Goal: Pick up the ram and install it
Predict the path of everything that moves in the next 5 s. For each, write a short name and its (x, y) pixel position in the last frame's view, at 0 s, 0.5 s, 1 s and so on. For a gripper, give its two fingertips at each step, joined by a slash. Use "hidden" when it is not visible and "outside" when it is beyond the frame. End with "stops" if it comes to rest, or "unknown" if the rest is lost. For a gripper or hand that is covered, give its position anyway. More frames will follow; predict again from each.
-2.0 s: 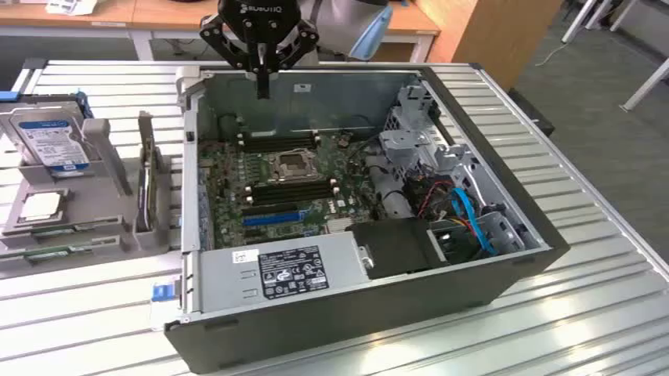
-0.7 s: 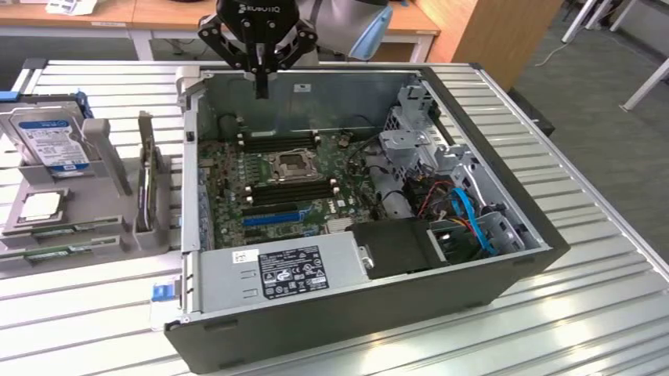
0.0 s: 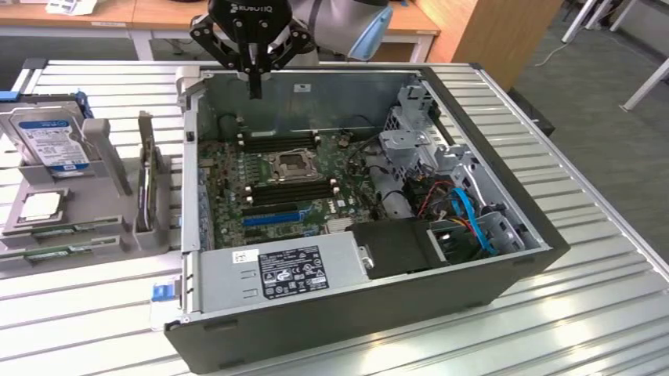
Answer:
black two-finger gripper: (253, 98)/(259, 98) (248, 98)/(254, 98) (241, 98)/(247, 98) (235, 98)/(241, 98) (228, 99)/(234, 99) (221, 99)/(228, 99) (214, 99)/(220, 99) (206, 99)/(212, 99) (198, 99)/(204, 99) (190, 100)/(197, 100) (181, 100)/(189, 100)

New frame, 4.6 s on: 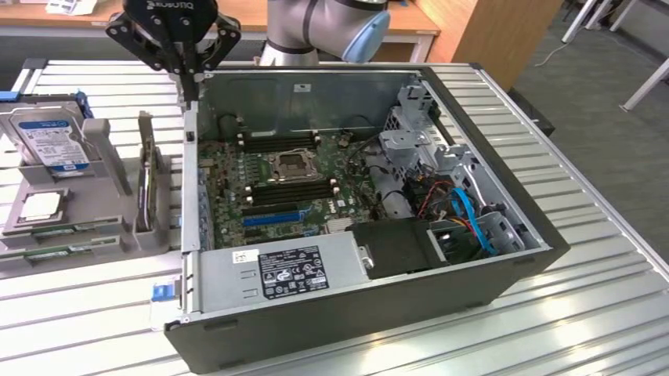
black two-finger gripper: (188, 100)/(195, 100) (180, 101)/(187, 101) (171, 101)/(179, 101) (163, 101)/(170, 101) (155, 101)/(162, 101) (146, 102)/(154, 101) (138, 102)/(146, 101) (129, 102)/(138, 102) (120, 102)/(129, 102) (111, 103)/(119, 103) (101, 103)/(110, 103)

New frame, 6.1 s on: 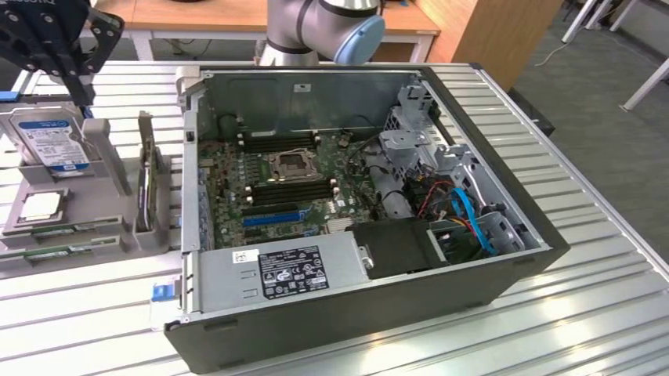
black two-finger gripper: (79, 104)/(89, 103) (68, 104)/(78, 104) (56, 105)/(66, 104) (44, 106)/(53, 104) (33, 106)/(43, 105) (23, 107)/(34, 106) (15, 107)/(26, 106) (7, 107)/(18, 107) stops

